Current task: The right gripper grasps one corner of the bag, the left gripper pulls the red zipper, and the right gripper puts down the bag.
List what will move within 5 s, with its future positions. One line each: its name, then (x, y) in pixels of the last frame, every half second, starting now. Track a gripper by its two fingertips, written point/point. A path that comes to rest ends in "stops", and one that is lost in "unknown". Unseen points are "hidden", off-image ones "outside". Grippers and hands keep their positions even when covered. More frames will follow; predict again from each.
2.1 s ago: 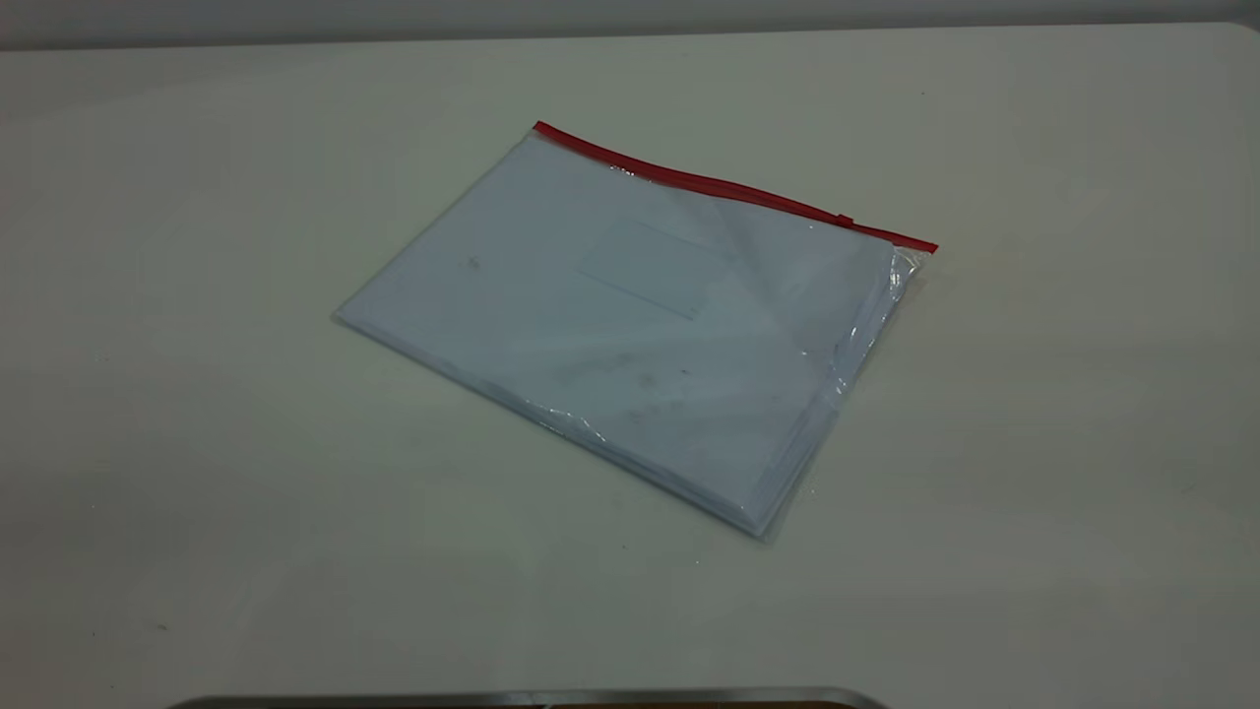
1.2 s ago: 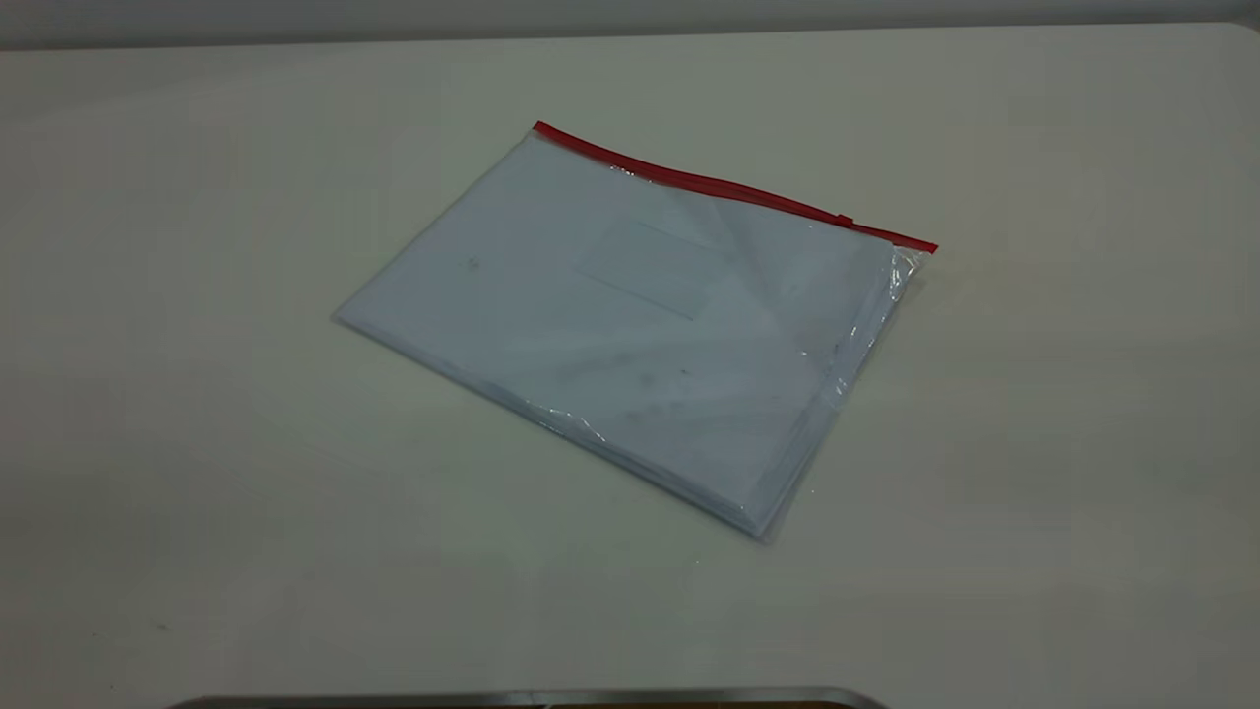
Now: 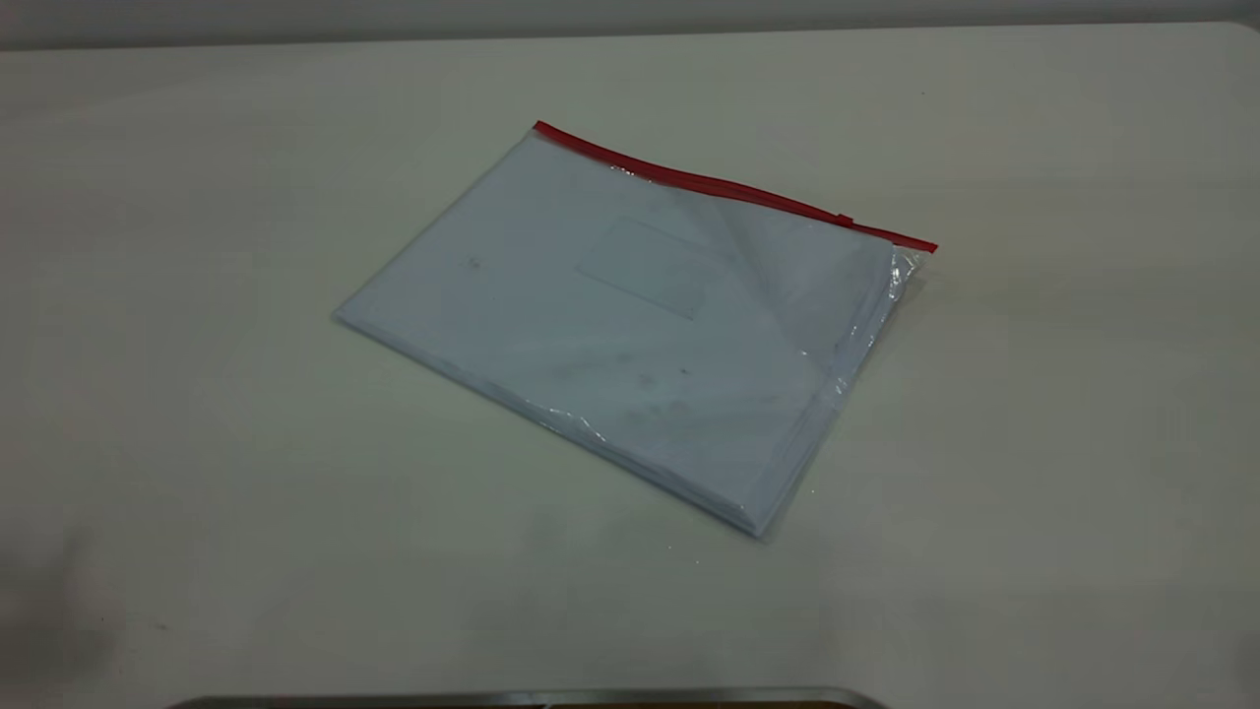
clear plastic bag with red zipper: (644, 319) (644, 319) (644, 319) (644, 319) (644, 319) (643, 318) (634, 317) (618, 317) (518, 325) (451, 307) (449, 310)
robot's left gripper: outside outside outside outside outside outside outside outside (398, 9)/(435, 44) (472, 53)/(491, 104) (522, 64)/(540, 116)
robot's right gripper: outside outside (955, 207)/(1020, 214) (933, 272)/(982, 283) (892, 257)/(931, 265) (870, 257)/(905, 268) (869, 244)/(871, 245) (844, 233)/(844, 233) (695, 187)/(695, 186) (603, 134)/(604, 133) (601, 140)/(602, 139)

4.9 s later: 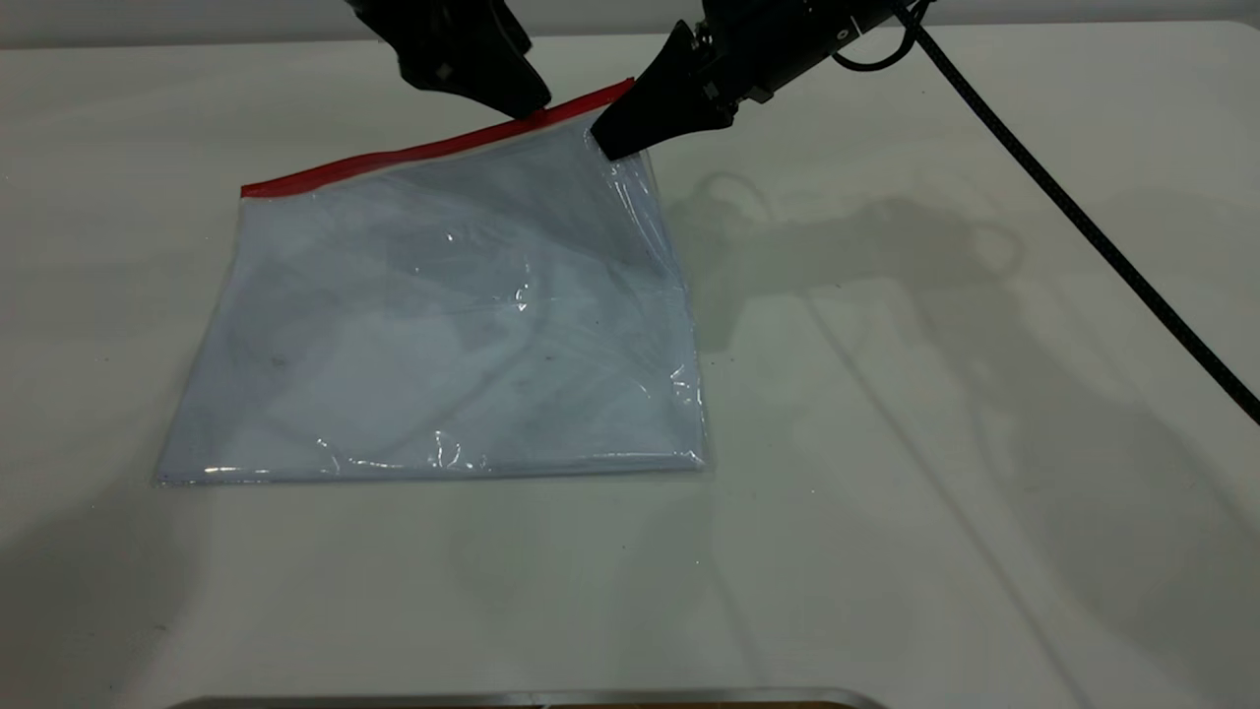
clear plastic bag with red zipper: (449, 309) (449, 313) (449, 313) (449, 313) (449, 313) (459, 311) (469, 309) (536, 325) (603, 342) (671, 358) (673, 359)
robot's left gripper: (516, 52)/(535, 105) (526, 89)/(540, 128) (529, 96)/(537, 120) (528, 95)/(537, 121) (543, 90)/(556, 127) (549, 123)/(554, 138) (549, 119)/(550, 124) (458, 167)/(460, 171) (383, 223)/(384, 227) (359, 186)/(393, 217) outside
robot's right gripper: (601, 137)/(601, 136) (604, 145)/(604, 144) (604, 145)/(604, 144) (604, 145)/(604, 144) (604, 145)/(604, 144) (608, 149)/(609, 148) (637, 132)/(637, 131) (785, 123)/(786, 122) (846, 146)/(848, 146) (862, 123)/(898, 106) outside

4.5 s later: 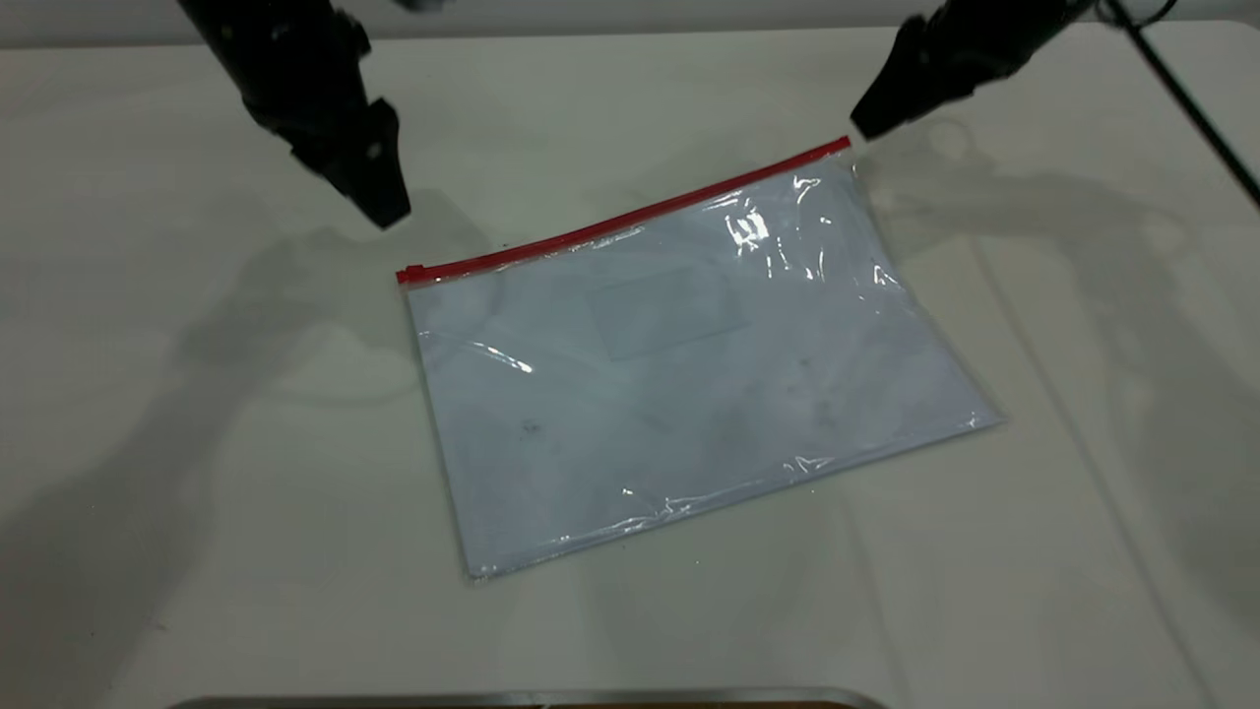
robot's left gripper: (356, 181)/(394, 213) outside outside outside outside outside outside outside outside outside outside
robot's right gripper: (863, 117)/(901, 99) outside outside outside outside outside outside outside stops

